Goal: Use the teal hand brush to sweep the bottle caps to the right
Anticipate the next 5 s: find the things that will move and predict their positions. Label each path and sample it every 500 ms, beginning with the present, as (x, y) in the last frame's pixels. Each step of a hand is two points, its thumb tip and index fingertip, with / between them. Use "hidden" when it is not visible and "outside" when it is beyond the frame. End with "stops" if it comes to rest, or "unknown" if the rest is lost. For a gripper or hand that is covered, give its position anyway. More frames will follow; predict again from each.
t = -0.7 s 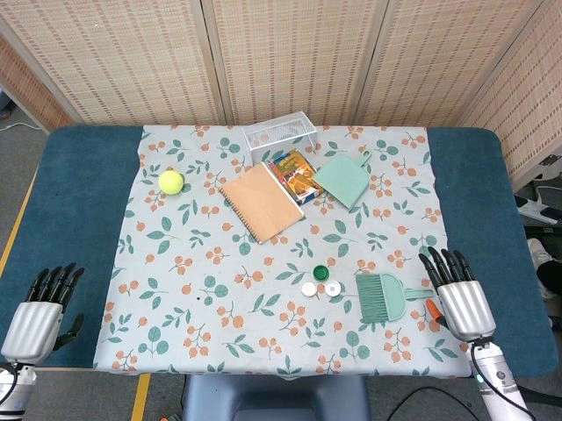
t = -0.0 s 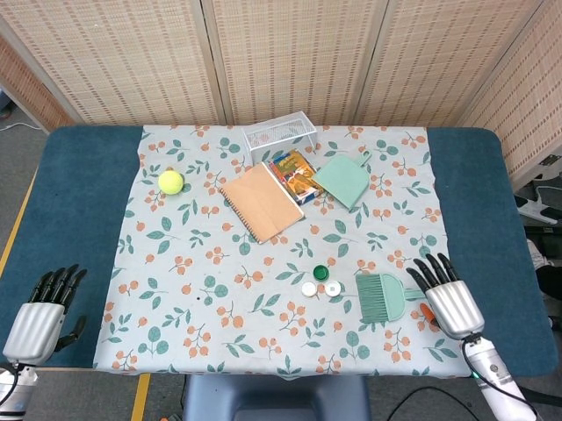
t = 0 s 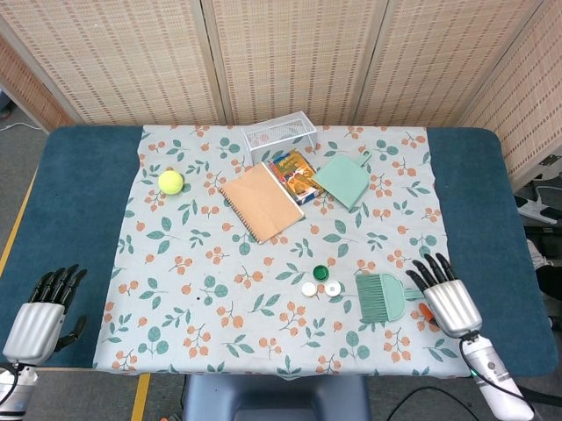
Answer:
teal hand brush: (393, 296) (393, 296) (393, 297) (394, 298) (392, 295) (374, 293) (333, 292) (321, 286) (325, 278) (362, 269) (397, 253)
green bottle cap: (321, 273) (321, 273) (321, 273) (321, 273) (321, 273) (321, 273) (321, 273) hidden hidden (344, 258) (371, 242)
white bottle cap: (309, 289) (309, 289) (309, 289) (309, 289) (309, 289) (309, 289) hidden hidden hidden hidden (354, 292)
right robot hand: (421, 304)/(407, 271) (418, 299)/(410, 278) (416, 299)/(410, 281) (415, 301)/(409, 283) (414, 298)/(409, 283) (399, 288)/(391, 278) (362, 271)/(348, 272) (349, 267)/(341, 263) (353, 265)/(352, 253) (389, 253)/(388, 242) (419, 239)/(416, 229)

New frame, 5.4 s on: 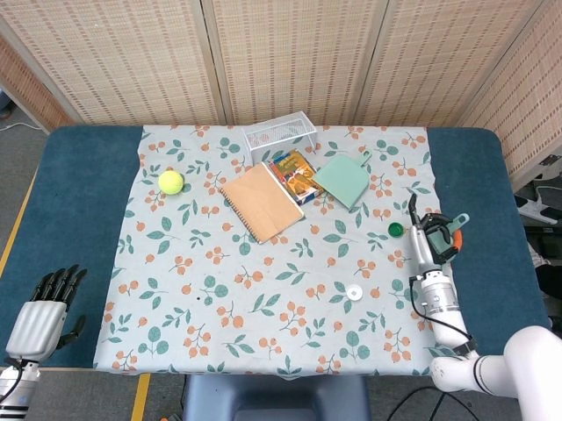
teal hand brush: (437, 243) (421, 243) (370, 261) (351, 282) (367, 277) (391, 265) (419, 254) (402, 259) (355, 274) (361, 295) (369, 294)
white bottle cap: (354, 292) (354, 292) (354, 292) hidden hidden hidden hidden hidden (416, 254) stops
right robot hand: (457, 230)/(451, 220) (443, 231)/(442, 222) (398, 250)/(401, 241) (378, 268)/(382, 260) (396, 263)/(397, 254) (419, 249)/(419, 240) (445, 238)/(444, 230) (428, 246)/(423, 239) (383, 263)/(369, 256) (385, 285)/(376, 276) (406, 294)/(397, 261)

